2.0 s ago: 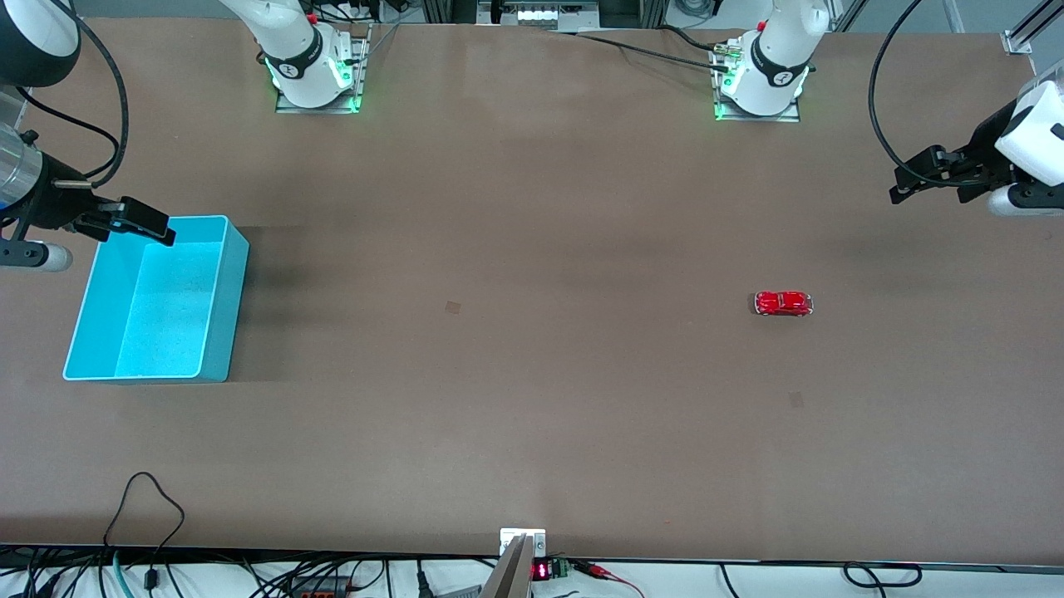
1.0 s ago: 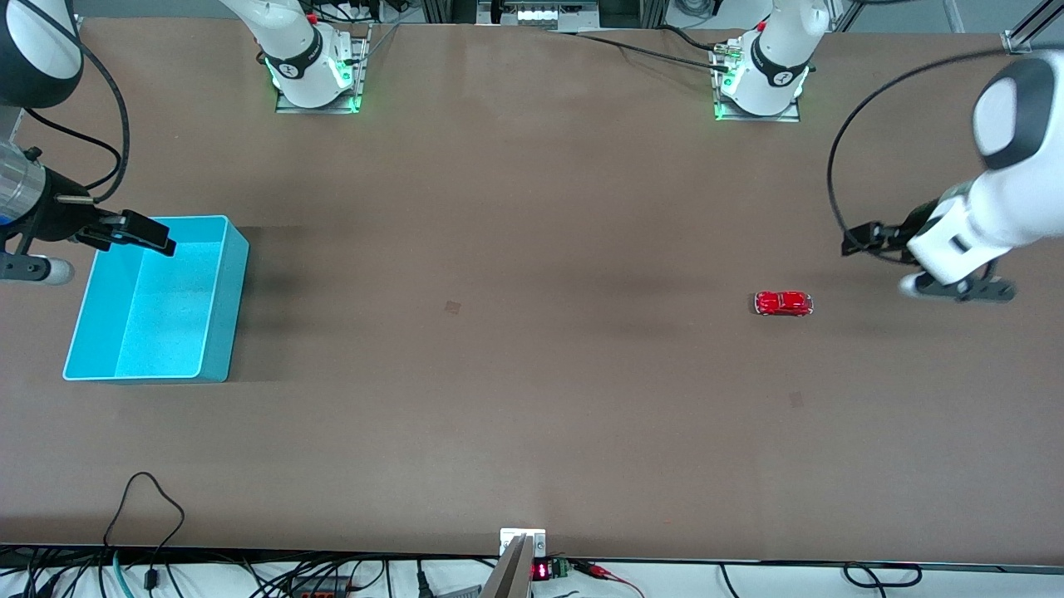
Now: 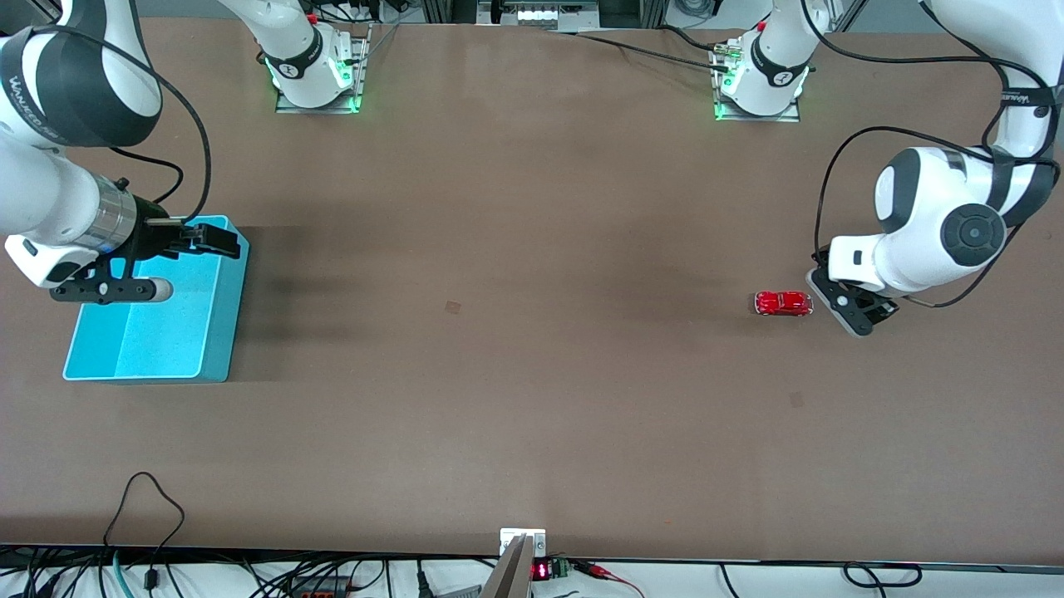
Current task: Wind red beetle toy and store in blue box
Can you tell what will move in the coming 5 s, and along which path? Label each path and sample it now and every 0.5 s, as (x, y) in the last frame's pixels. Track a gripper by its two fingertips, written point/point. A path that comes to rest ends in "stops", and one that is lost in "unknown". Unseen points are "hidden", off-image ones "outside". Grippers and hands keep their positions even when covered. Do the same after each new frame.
red beetle toy car: (783, 304) (783, 304) (783, 304) (783, 304) (783, 304) (783, 304) (783, 304) (801, 303) (851, 301) (861, 299) (833, 300)
robot's left gripper: (817, 271)/(848, 309) (792, 269)/(805, 311) (787, 279)/(794, 320) (783, 277)/(789, 314) (784, 287)/(788, 310) (784, 291)/(788, 308) (784, 291)/(788, 308) (800, 291)/(804, 308) (853, 290)/(857, 308) (897, 284)/(903, 302) (904, 266)/(910, 311)
robot's right gripper: (178, 253)/(234, 253) (184, 262)/(238, 261) (187, 265)/(241, 261) (177, 275)/(238, 268) (150, 280)/(213, 276) (114, 274)/(176, 275) (123, 274)/(185, 274) (124, 275)/(186, 274) (125, 277)/(187, 276) stops

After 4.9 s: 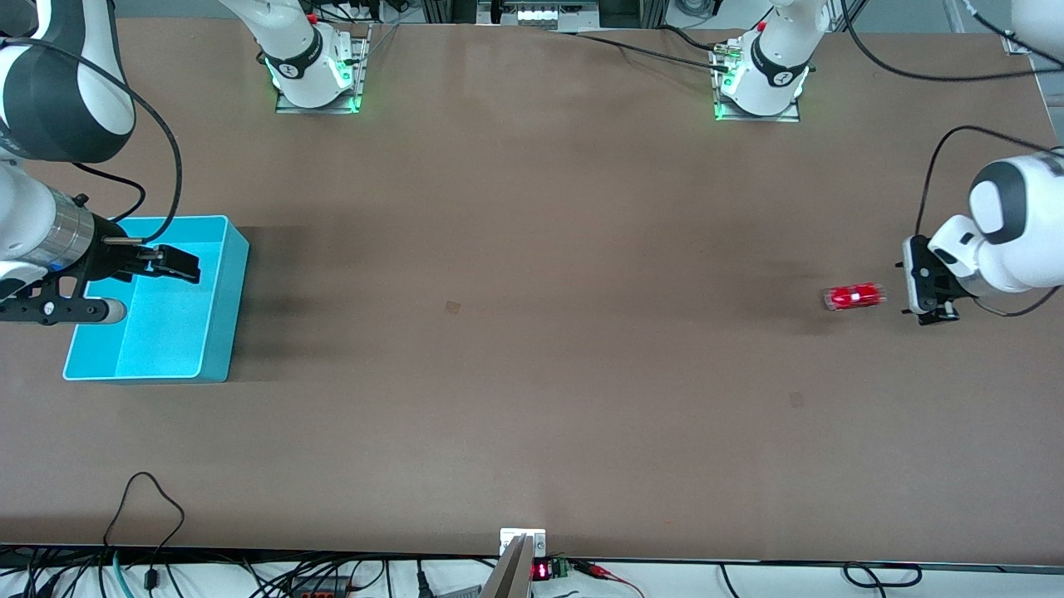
red beetle toy car: (854, 297) (662, 320) (366, 352) (278, 369) stops
robot's left gripper: (900, 268)/(906, 309) (887, 264)/(889, 315) (819, 269)/(845, 316) (837, 307)/(895, 330) (893, 302)/(956, 305) (903, 254)/(966, 250) (919, 239)/(983, 236) stops
robot's right gripper: (133, 276)/(194, 277) (133, 276)/(194, 277) (133, 276)/(194, 277) (133, 276)/(194, 277) (161, 282)/(220, 281) (210, 296)/(264, 285) (251, 322)/(283, 283) (254, 348)/(268, 304) (267, 360)/(279, 317) (264, 368)/(275, 326) (265, 377)/(276, 335)

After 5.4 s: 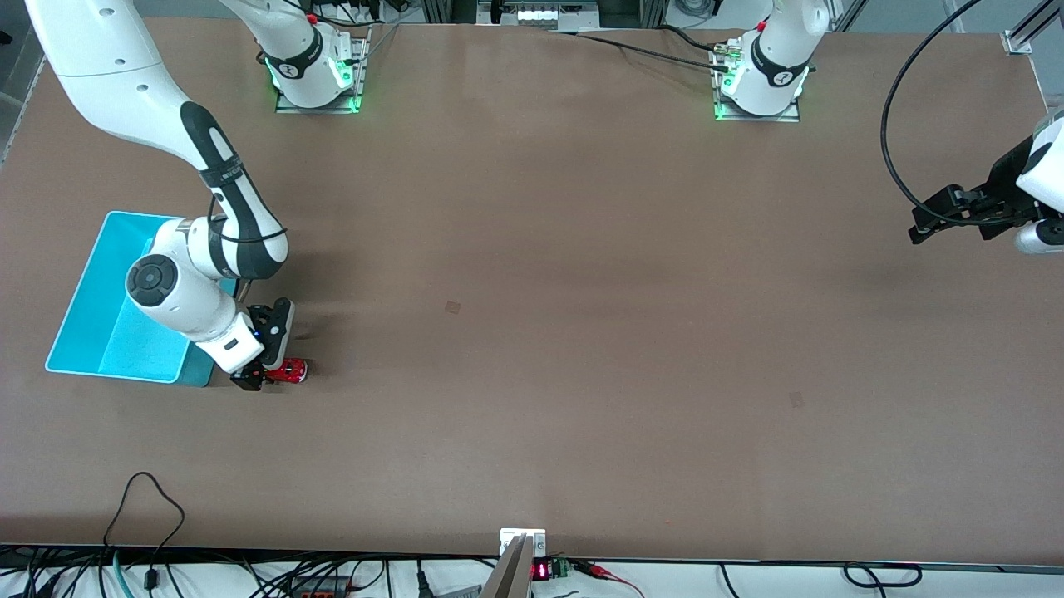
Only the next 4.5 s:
red beetle toy car: (279, 370) (279, 362) (275, 353) (188, 334) (145, 294) (158, 288) (167, 293) stops
robot's right gripper: (269, 380)/(280, 338) (275, 375)/(282, 354) (267, 358)/(280, 338) (174, 338)/(198, 325) (133, 295)/(157, 295) (149, 289)/(170, 292) (152, 292)/(176, 296) (121, 301)/(168, 306) (83, 276)/(142, 274) (64, 224)/(131, 219)

